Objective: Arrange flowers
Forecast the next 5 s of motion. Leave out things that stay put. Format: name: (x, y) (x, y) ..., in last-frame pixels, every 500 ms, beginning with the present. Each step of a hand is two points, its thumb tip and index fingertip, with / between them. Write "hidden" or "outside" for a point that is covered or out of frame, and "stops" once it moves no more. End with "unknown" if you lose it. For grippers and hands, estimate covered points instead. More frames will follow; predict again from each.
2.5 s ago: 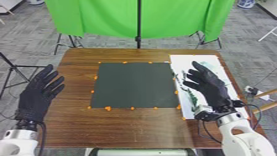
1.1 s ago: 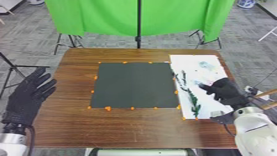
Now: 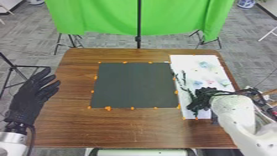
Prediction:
green leafy sprig: (193, 103) (190, 104) (191, 105) (197, 103) (163, 78) (129, 90) (117, 93) (112, 93) stops
left hand: (33, 80)/(48, 68) (34, 80)/(50, 68) (33, 80)/(48, 68) (28, 80)/(44, 69) outside (1, 85)/(15, 76) (12, 81)/(28, 73) (23, 78)/(40, 69) (17, 80)/(34, 70) (10, 87)/(27, 78) (10, 87)/(26, 77)
right hand: (193, 110)/(187, 107) (191, 111)/(187, 108) (196, 114)/(192, 110) (200, 107)/(194, 103) (166, 82)/(161, 78) (131, 94)/(127, 89) (119, 96)/(114, 91) (113, 94)/(108, 89) (122, 88)/(115, 81) (165, 63)/(157, 59) (195, 80)/(186, 77)

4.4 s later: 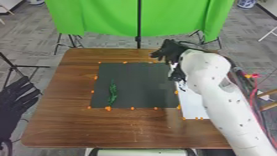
olive branched sprig: hidden hidden hidden (227, 103) (226, 99) (215, 92) (171, 77) (142, 88) (139, 93) (133, 96) (133, 96)
left hand: (10, 88)/(27, 78) (10, 87)/(26, 77) (9, 87)/(26, 77) (9, 87)/(26, 77) (9, 87)/(26, 77) (10, 87)/(27, 77) (15, 87)/(32, 77) (19, 87)/(36, 76) (21, 87)/(38, 76) (25, 85)/(41, 75) (26, 85)/(42, 74)
right hand: (159, 60)/(151, 55) (189, 76)/(180, 73) (219, 93)/(210, 91) (236, 102)/(227, 101) (233, 102)/(226, 98) (222, 97)/(216, 92) (178, 82)/(173, 77) (146, 93)/(141, 88) (142, 97)/(137, 92) (137, 101)/(132, 96) (135, 97)/(127, 86)

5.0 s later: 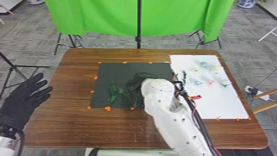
dark forked sprig: (180, 80) hidden (180, 80) (180, 80) (179, 80) (178, 80) (176, 78) (176, 76) (172, 79) (161, 90) (159, 96)
left hand: (26, 85)/(42, 74) (20, 88)/(37, 77) stops
right hand: (135, 97)/(127, 86) (159, 72)/(150, 67) (185, 78)/(180, 76) (184, 81)/(178, 79) (181, 83)/(176, 80) (178, 84)/(174, 81) (180, 83)/(177, 78) (182, 82)/(178, 76) (176, 82)/(172, 78) (163, 87)/(160, 83) (161, 95)/(161, 88)

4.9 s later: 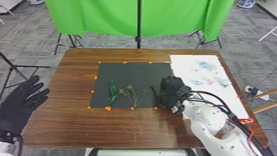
dark forked sprig: (159, 96) (160, 96) (160, 96) (157, 96) (155, 96) (153, 97) stops
right hand: (161, 96)/(161, 90) (160, 90)/(163, 82) (174, 90)/(174, 82) (169, 94)/(169, 86) (163, 97)/(163, 89) (157, 101)/(158, 93) (157, 101)/(158, 92) (157, 101)/(158, 92) (162, 99)/(163, 89) (174, 95)/(177, 84) (187, 90)/(191, 78)

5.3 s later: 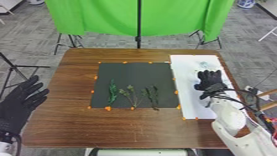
light blue flower: (197, 83) hidden (197, 83) hidden hidden hidden hidden hidden hidden hidden (104, 98)
left hand: (20, 88)/(37, 77) (16, 84)/(33, 73) (15, 82)/(32, 72) (14, 82)/(31, 72) (10, 79)/(28, 70) (3, 71)/(21, 63) (0, 66)/(13, 60) (9, 68)/(23, 61) (19, 71)/(38, 62) (23, 71)/(41, 62) (15, 77)/(32, 68)
right hand: (195, 87)/(199, 75) (194, 85)/(196, 74) (191, 79)/(195, 67) (192, 83)/(195, 71) (191, 85)/(193, 76) (181, 77)/(182, 68) (138, 75)/(137, 66) (113, 83)/(110, 75) (94, 94)/(90, 88) (98, 93)/(95, 83) (103, 72)/(100, 57)

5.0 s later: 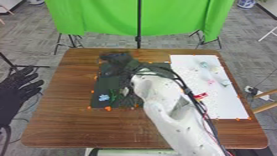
pink flower: (211, 82) hidden (211, 82) hidden hidden (112, 69) (107, 70) (104, 72) (106, 78) stops
left hand: (15, 77)/(32, 68) (7, 84)/(23, 74) (7, 84)/(23, 74) (7, 84)/(23, 74) (12, 83)/(29, 73) (18, 83)/(34, 73) (22, 79)/(38, 68) (26, 75)/(42, 65) (26, 75)/(43, 65) (20, 84)/(36, 74) (17, 92)/(33, 81)
right hand: (103, 72)/(100, 57) (202, 65)/(209, 52) (211, 83)/(217, 71) (208, 84)/(212, 76) (161, 78)/(161, 69) (114, 71)/(110, 63) (109, 72)/(105, 63) (106, 72)/(102, 62) (109, 70)/(105, 57) (120, 64)/(117, 44) (153, 61)/(155, 42)

